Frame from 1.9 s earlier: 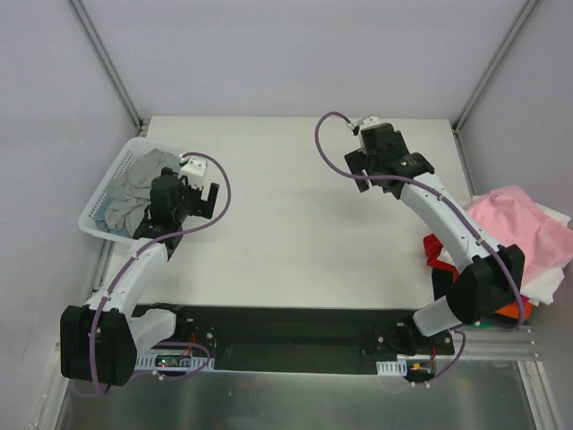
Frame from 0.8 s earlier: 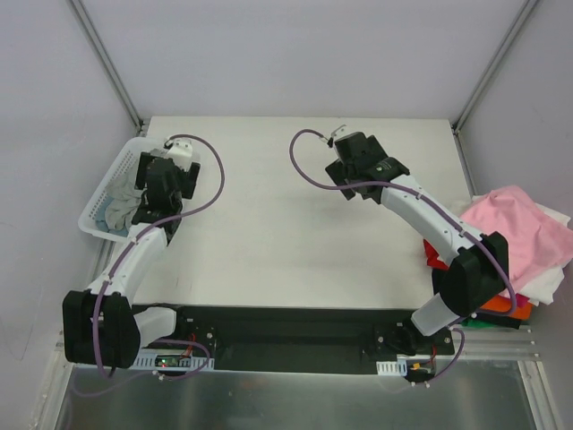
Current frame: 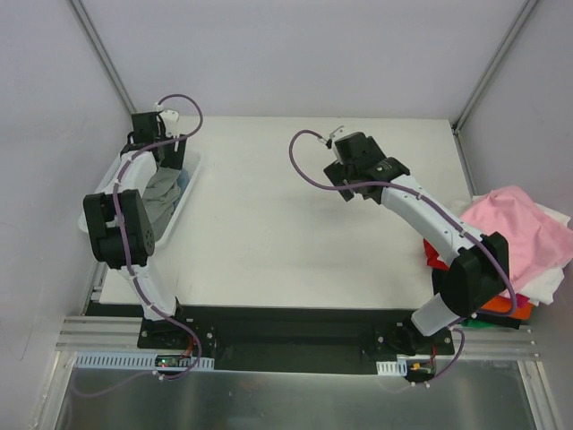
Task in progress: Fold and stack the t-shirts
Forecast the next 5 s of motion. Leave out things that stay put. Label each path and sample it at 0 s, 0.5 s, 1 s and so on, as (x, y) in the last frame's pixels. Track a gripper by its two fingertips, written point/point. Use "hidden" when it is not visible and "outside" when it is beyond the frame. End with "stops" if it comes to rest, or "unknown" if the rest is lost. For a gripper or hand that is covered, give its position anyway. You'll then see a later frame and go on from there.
grey t-shirt: (143, 191) (145, 192) (148, 191) (171, 139) (224, 128) (246, 169) (273, 169) (261, 203) (263, 194) (270, 163) (273, 160)
robot's left gripper: (155, 157)/(178, 161) (162, 166)/(170, 167) (166, 163)/(167, 163) (152, 80)/(153, 80) (196, 51)/(197, 51) (246, 109)/(247, 110) (264, 100)/(265, 101) (252, 153)/(253, 153) (257, 126)/(258, 126) (270, 108)/(271, 108) (274, 102)/(275, 102)
robot's right gripper: (351, 187)/(378, 168) (350, 188)/(377, 169) (350, 191)/(376, 171) (348, 194)/(374, 174) (347, 196)/(372, 176) (367, 184)/(396, 168) (374, 179)/(405, 165) (380, 173)/(411, 160) (377, 177)/(408, 163) stops

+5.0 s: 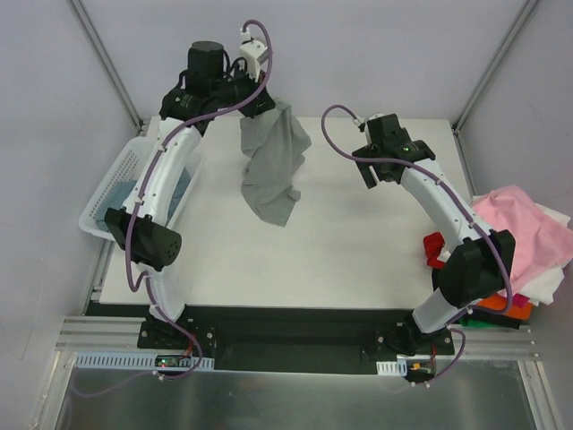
grey t-shirt: (273, 160) (278, 141) (283, 181) (273, 203) (269, 199) stops
robot's left gripper: (274, 102)/(275, 102) (272, 77)/(272, 78) (278, 108)/(279, 109) (270, 163)/(271, 163) (256, 150)/(257, 150) (247, 148)/(247, 149) (246, 158)/(247, 159) (245, 164)/(246, 164) (244, 170)/(245, 171) (239, 174)/(240, 175) (227, 176)/(227, 176)
robot's right gripper: (376, 179)/(407, 165) (375, 180)/(405, 165) (375, 180)/(405, 165) (352, 194)/(377, 173) (314, 234)/(326, 209) (302, 262)/(306, 238) (295, 260)/(298, 239) (292, 260)/(295, 241) (293, 258)/(294, 247) (303, 251)/(303, 250) (338, 203)/(338, 202)

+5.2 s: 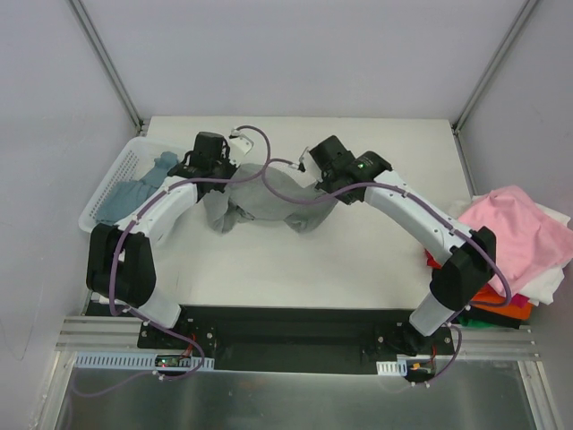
grey t-shirt: (267, 198) (287, 189) (306, 180) (332, 185) (329, 188) (326, 190) (316, 201) (304, 218) (298, 227) stops
robot's left gripper: (222, 177)/(223, 177) (221, 172)/(221, 172) (218, 141)/(222, 144) (219, 150)/(223, 153) (239, 150)/(261, 168) (252, 178)/(271, 197) (236, 203)/(255, 225) (230, 198)/(250, 223) (263, 157)/(284, 174) (268, 175)/(287, 189) (269, 186)/(285, 197)
robot's right gripper: (351, 190)/(351, 190) (394, 153)/(394, 153) (418, 129)/(418, 129) (424, 135)/(425, 135) (394, 178)/(394, 178) (390, 190)/(390, 190) (398, 198)/(398, 198) (402, 207)/(402, 206) (389, 206)/(389, 206) stops

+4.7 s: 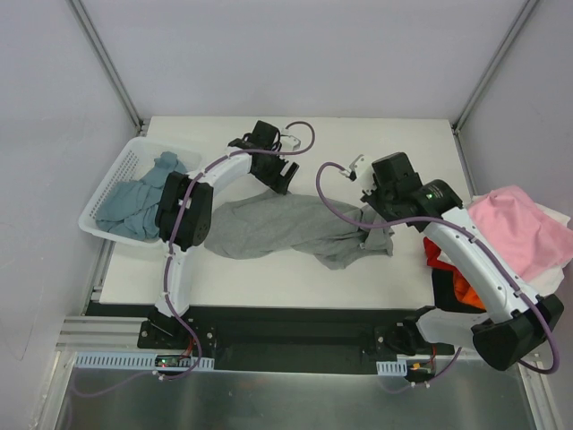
grey t-shirt: (298, 227) (298, 227) (298, 226) (306, 213) (316, 185) (318, 161) (325, 150) (330, 135) (336, 124) (342, 119) (352, 120)
robot's left gripper: (269, 180)/(286, 192) (272, 188)/(283, 197) (277, 192)/(277, 193) (260, 156)/(261, 156) (229, 134)/(230, 134) (216, 94)/(216, 94) (219, 87)/(219, 88) (217, 78)/(218, 79) (215, 70)/(215, 70) (207, 56)/(208, 56) (188, 60)/(189, 60)
robot's right gripper: (388, 208)/(388, 208) (389, 210)/(389, 210) (392, 209)/(392, 209) (417, 164)/(418, 164) (455, 131)/(455, 131) (463, 108)/(463, 108) (460, 93)/(461, 93) (472, 69)/(472, 69) (493, 38)/(493, 38) (501, 23)/(501, 22) (543, 18)/(544, 18)

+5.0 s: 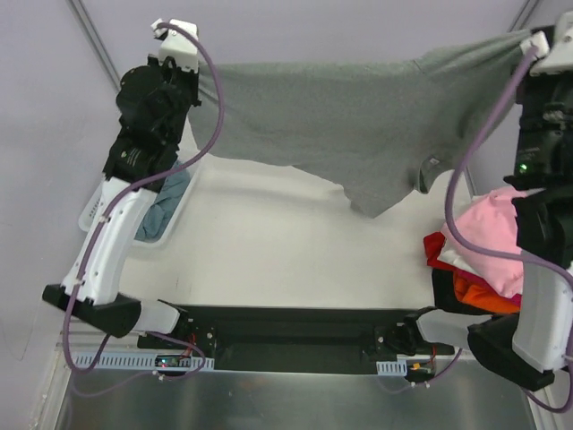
grey t-shirt: (353, 120) (345, 180) (344, 202) (332, 207) (330, 198) (336, 177) (350, 150) (362, 156) (354, 188) (349, 198) (342, 197)
robot's left gripper: (183, 62)/(184, 62) (180, 108)/(181, 108) (184, 135)/(185, 136) (203, 148)/(203, 148) (210, 142)/(211, 142) (199, 112)/(200, 113) (183, 112)/(184, 112) (150, 107)/(151, 107) (140, 125)/(141, 126) (163, 134)/(164, 134) (197, 144)/(197, 144)
robot's right gripper: (563, 23)/(564, 23) (551, 86)/(552, 86) (512, 110)/(512, 110) (462, 101)/(463, 101) (443, 95)/(444, 95) (470, 71)/(470, 71) (528, 35)/(529, 35) outside outside (524, 85)/(525, 85) (455, 92)/(455, 92)

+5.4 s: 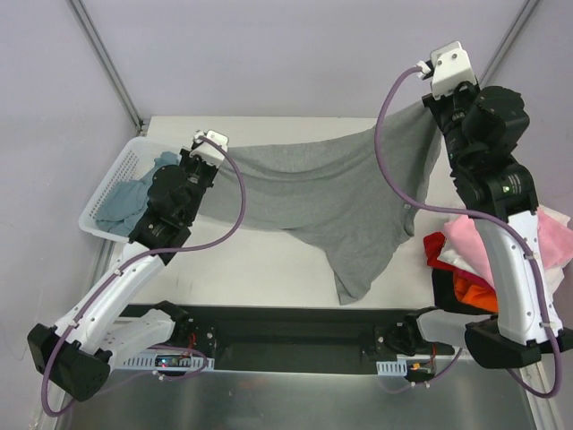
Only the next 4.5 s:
grey t-shirt: (336, 195) (325, 197) (321, 189) (314, 205) stops
robot's left gripper: (204, 145)/(205, 145) (206, 142)/(207, 142) (210, 130)/(211, 130) (198, 114)/(228, 127) (203, 108)/(232, 122) (212, 121)/(234, 139) (204, 152)/(225, 172) (206, 154)/(229, 173) (209, 161)/(232, 181) (209, 184)/(230, 204)
robot's right gripper: (454, 84)/(454, 84) (433, 89)/(433, 89) (433, 79)/(433, 79) (412, 90)/(447, 69) (400, 124)/(433, 103) (376, 194)/(401, 168) (352, 237)/(368, 208) (347, 270)/(352, 244) (351, 253)/(358, 230) (355, 235)/(363, 215)

